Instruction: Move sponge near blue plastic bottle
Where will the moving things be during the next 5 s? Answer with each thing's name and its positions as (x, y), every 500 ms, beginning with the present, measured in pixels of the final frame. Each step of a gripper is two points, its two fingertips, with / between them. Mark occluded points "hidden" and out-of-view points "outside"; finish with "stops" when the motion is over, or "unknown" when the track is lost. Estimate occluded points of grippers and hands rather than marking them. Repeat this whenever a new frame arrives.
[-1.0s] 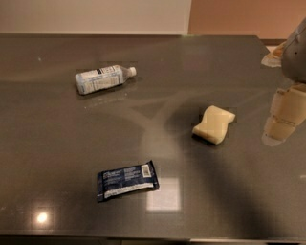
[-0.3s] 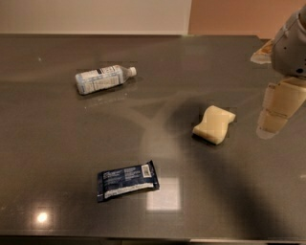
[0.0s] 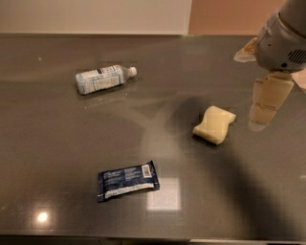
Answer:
yellow sponge: (214, 125) (214, 125) (214, 125) (214, 125) (214, 124) (214, 123) (213, 122) (200, 111) (186, 100) (173, 95) (160, 89)
robot gripper: (235, 59)/(254, 129) (219, 66)/(248, 127) (208, 78)/(244, 132) (204, 89)/(243, 141) (203, 97)/(238, 142) (204, 102)/(231, 137) (206, 108)/(225, 133) (195, 98)/(211, 120) (185, 89)/(197, 108) (172, 84)/(183, 102) (159, 79)/(170, 96)

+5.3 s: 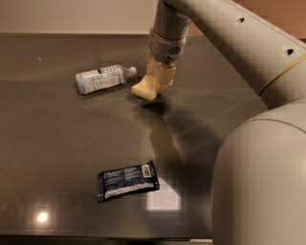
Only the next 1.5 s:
yellow sponge: (151, 86) (146, 84) (142, 82) (143, 86)
robot gripper: (150, 76)/(161, 91) (145, 73)/(155, 89) (141, 71)/(151, 88) (134, 57)/(155, 92)

